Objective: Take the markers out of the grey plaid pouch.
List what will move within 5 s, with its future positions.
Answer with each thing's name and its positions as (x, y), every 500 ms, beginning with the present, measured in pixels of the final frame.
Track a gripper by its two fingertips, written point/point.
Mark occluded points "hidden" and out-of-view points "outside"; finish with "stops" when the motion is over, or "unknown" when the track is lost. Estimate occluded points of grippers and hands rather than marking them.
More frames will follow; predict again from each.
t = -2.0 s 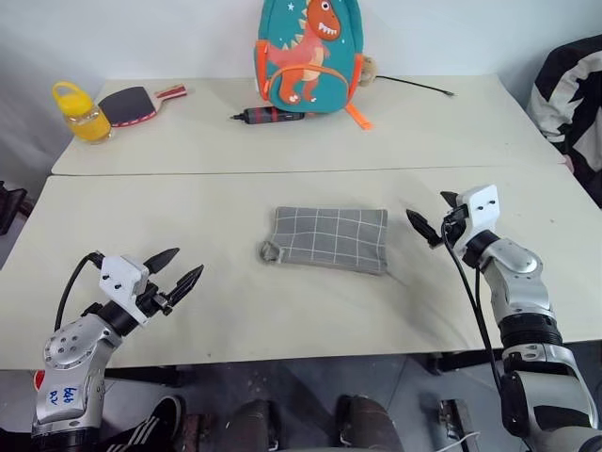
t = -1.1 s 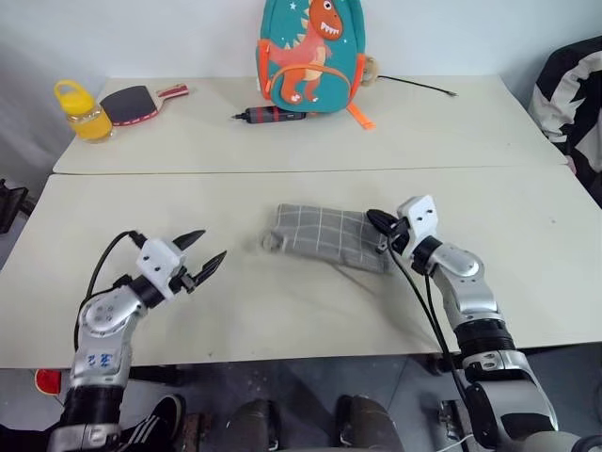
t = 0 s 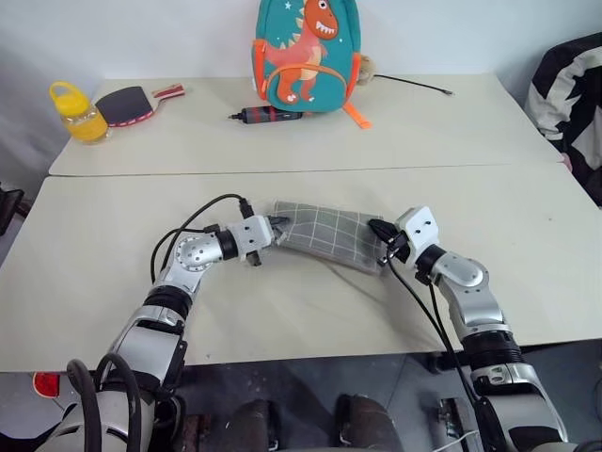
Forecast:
grey plaid pouch: (329, 236) (321, 228) (327, 205) (319, 216) (320, 218) (319, 221) (323, 224) stops
left gripper: (290, 219)/(287, 229) (282, 222)/(281, 227) (281, 218)/(282, 222) (279, 217)/(281, 222) (282, 213)/(284, 225) (277, 208)/(282, 232) (269, 216)/(276, 238) (278, 224)/(281, 239) (275, 227)/(277, 237) (271, 222)/(275, 238) (270, 232)/(272, 237)
right gripper: (368, 224)/(369, 220) (344, 229)/(359, 202) (315, 239)/(323, 213) (314, 243)/(322, 217) (320, 241)/(323, 223) (327, 234)/(324, 228) (334, 235)/(331, 228) stops

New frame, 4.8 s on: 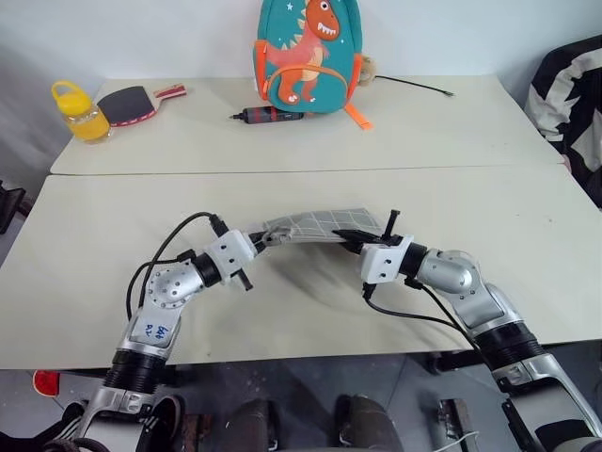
grey plaid pouch: (322, 227) (325, 228) (333, 232) (340, 234) (335, 231) (330, 228) (317, 218) (301, 224) (309, 226) (315, 230) (318, 234)
left gripper: (270, 232)/(272, 236) (271, 233)/(273, 237) (284, 237)/(285, 241) (295, 241)/(295, 245) (291, 239)/(291, 244) (286, 238)/(287, 242) (272, 228)/(273, 234) (248, 237)/(250, 243) (250, 240)/(252, 245) (256, 243)/(258, 248) (260, 243)/(262, 249)
right gripper: (334, 237)/(331, 231) (335, 242)/(334, 229) (316, 243)/(322, 227) (302, 248)/(312, 230) (314, 247)/(320, 236) (326, 247)/(328, 242) (357, 234)/(357, 230) (391, 219)/(392, 216) (376, 239)/(384, 229) (407, 222)/(417, 202) (319, 245)/(321, 241)

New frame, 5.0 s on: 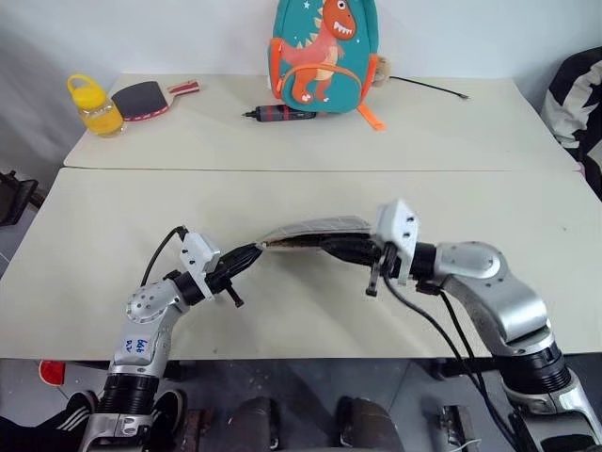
grey plaid pouch: (318, 234) (320, 235) (330, 236) (341, 238) (348, 241) (353, 239) (358, 237) (359, 247) (360, 257) (363, 260) (365, 262)
left gripper: (260, 243)/(262, 249) (265, 245)/(267, 250) (276, 247)/(278, 253) (287, 252)/(289, 258) (299, 260)/(301, 265) (303, 258)/(305, 263) (304, 260)/(305, 265) (307, 268)/(309, 273) (311, 276)/(312, 281) stops
right gripper: (319, 245)/(321, 241) (301, 248)/(302, 244) (304, 246)/(307, 240) (309, 246)/(313, 237) (321, 253)/(321, 242) (324, 251)/(324, 243) (326, 249)/(326, 242) (329, 256)/(328, 249) (332, 264)/(329, 256) (335, 270)/(332, 263) (335, 273)/(333, 266)

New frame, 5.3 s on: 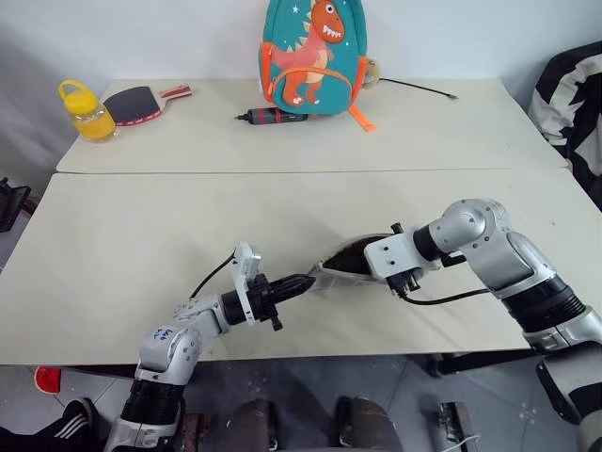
grey plaid pouch: (364, 262) (363, 260) (360, 253) (347, 229) (332, 224) (318, 215) (321, 217) (331, 223) (350, 240) (362, 253) (362, 256)
black marker with red cap: hidden hidden hidden (347, 223) (370, 187) (423, 219) (429, 217) (432, 217) (430, 218) hidden (425, 220)
left gripper: (314, 276)/(315, 281) (315, 275)/(316, 280) (311, 267)/(312, 272) (290, 234)/(291, 239) (271, 235)/(272, 239) (263, 236)/(264, 240) (267, 238)/(268, 242) (281, 245)/(282, 250) (304, 258)/(305, 263) (315, 268)/(316, 273) (313, 268)/(314, 273)
right gripper: (334, 274)/(331, 265) (333, 271)/(331, 262) (336, 262)/(335, 254) (356, 230)/(358, 219) (387, 204)/(390, 190) (433, 234)/(440, 221) (410, 214)/(420, 194) (360, 188)/(361, 180) (342, 234)/(341, 228) (342, 253)/(340, 247) (336, 260)/(333, 251)

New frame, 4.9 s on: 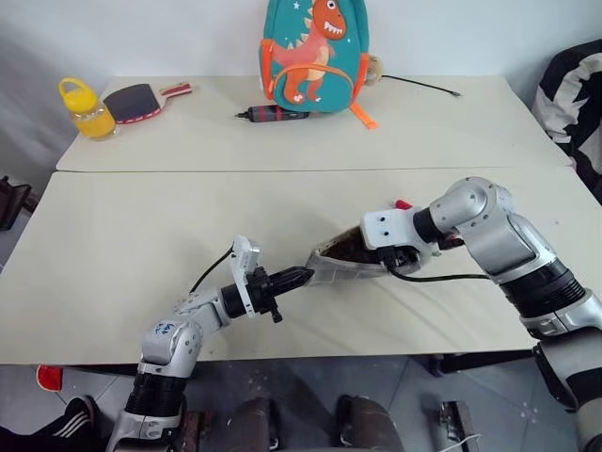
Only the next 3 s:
grey plaid pouch: (362, 255) (362, 257) (364, 256) (356, 243) (345, 227) (262, 190) (266, 204)
green highlighter with pale cap: hidden hidden hidden hidden (351, 208) (389, 211) (384, 237)
left gripper: (313, 268)/(314, 273) (313, 268)/(314, 273) (314, 268)/(315, 273) (306, 257)/(306, 262) (295, 243)/(296, 248) (206, 201)/(209, 205) (220, 232)/(236, 249)
right gripper: (337, 259)/(334, 250) (334, 266)/(330, 254) (337, 269)/(331, 252) (339, 247)/(336, 228) (342, 220)/(343, 197) (375, 215)/(381, 196) (370, 228)/(380, 204)

